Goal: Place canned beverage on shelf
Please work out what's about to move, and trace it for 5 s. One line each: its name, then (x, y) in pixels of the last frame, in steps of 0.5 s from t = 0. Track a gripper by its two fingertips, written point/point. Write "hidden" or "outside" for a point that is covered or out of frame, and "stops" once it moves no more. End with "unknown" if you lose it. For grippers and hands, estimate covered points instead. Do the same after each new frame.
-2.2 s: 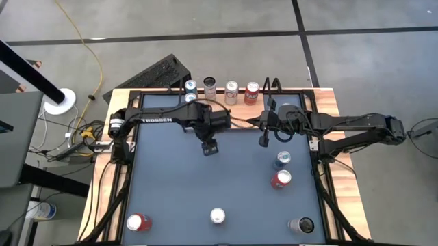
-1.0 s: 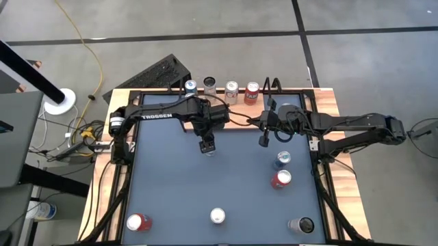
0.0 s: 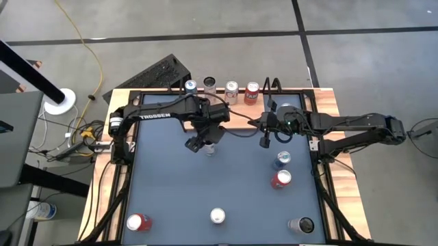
silver can with black top: (209, 146) (209, 146) (209, 146) (209, 146) (211, 133) (209, 107) (211, 110) stops
robot's left gripper: (214, 133)/(206, 144) (216, 136)/(208, 147) (213, 138)/(205, 148) (215, 139)/(208, 148) (214, 126)/(208, 136) (208, 98)/(207, 109) (210, 103)/(209, 113) (212, 102)/(209, 116) (212, 98)/(210, 112) (208, 91)/(208, 106) (190, 81)/(193, 98)
robot's right gripper: (248, 122)/(248, 122) (248, 123)/(248, 123) (248, 124)/(248, 124) (248, 124)/(248, 124) (248, 124)/(248, 124) (248, 124)/(248, 124) (248, 123)/(248, 123) (248, 123)/(248, 123) (248, 123)/(248, 123) (248, 123)/(248, 123) (231, 127)/(231, 127)

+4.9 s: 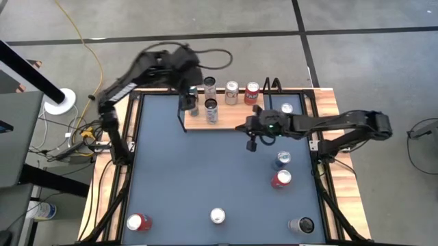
robot's left gripper: (194, 81)/(197, 98) (175, 95)/(180, 111) (167, 103)/(175, 116) stops
robot's right gripper: (236, 127)/(236, 127) (218, 126)/(218, 126) (212, 116)/(212, 116) (213, 112)/(213, 112) (216, 108)/(216, 108) (214, 109)/(214, 109) (200, 104)/(200, 104) (196, 99)/(196, 99) (199, 95)/(199, 95) stops

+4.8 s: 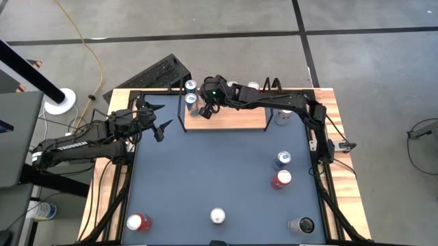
robot's left gripper: (165, 105)/(173, 118) (165, 105)/(173, 119) (165, 106)/(173, 119) (165, 106)/(173, 119) (165, 106)/(173, 119) (161, 106)/(167, 120) (158, 111)/(163, 124) (164, 115)/(171, 127) stops
robot's right gripper: (202, 96)/(202, 96) (202, 94)/(202, 94) (215, 103)/(215, 103) (215, 106)/(215, 106) (234, 120)/(234, 120) (264, 129)/(264, 129) (272, 123)/(272, 123) (285, 112)/(285, 112) (291, 109)/(296, 106) (284, 115)/(294, 106) (283, 114)/(292, 103)

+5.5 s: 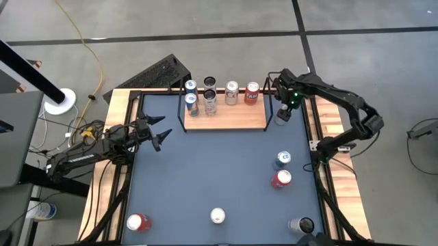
silver can with red lettering: (283, 114) (283, 114) hidden (259, 83) (237, 105) (229, 109) (231, 108) (233, 108) stops
robot's right gripper: (281, 117)/(288, 106) (282, 117)/(288, 108) (286, 109)/(292, 100) (271, 86)/(278, 76) (238, 109)/(241, 98) (230, 113)/(233, 103) (232, 111)/(234, 100) (231, 111)/(235, 99) (234, 113)/(236, 100) (233, 109)/(235, 95) (230, 108)/(233, 95)

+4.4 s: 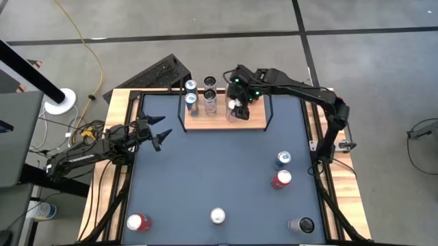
robot's right gripper: (232, 111)/(234, 97) (231, 108)/(234, 95) (230, 111)/(233, 99) (230, 110)/(235, 99) (229, 109)/(236, 100) (226, 107)/(234, 99) (223, 103)/(230, 93) (224, 124)/(227, 116) (232, 117)/(232, 117) (232, 111)/(232, 111) (232, 110)/(232, 110)

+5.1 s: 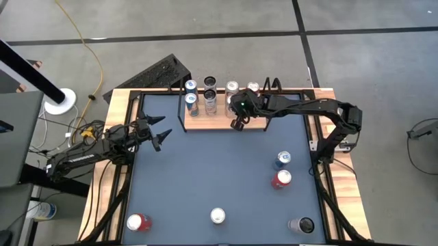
robot's right gripper: (232, 110)/(232, 110) (229, 110)/(229, 110) (230, 110)/(230, 110) (229, 110)/(229, 110) (237, 134)/(237, 134) (262, 175)/(262, 175) (285, 186)/(285, 186) (285, 180)/(289, 178) (284, 183)/(295, 175) (279, 182)/(292, 171) (275, 184)/(288, 174)

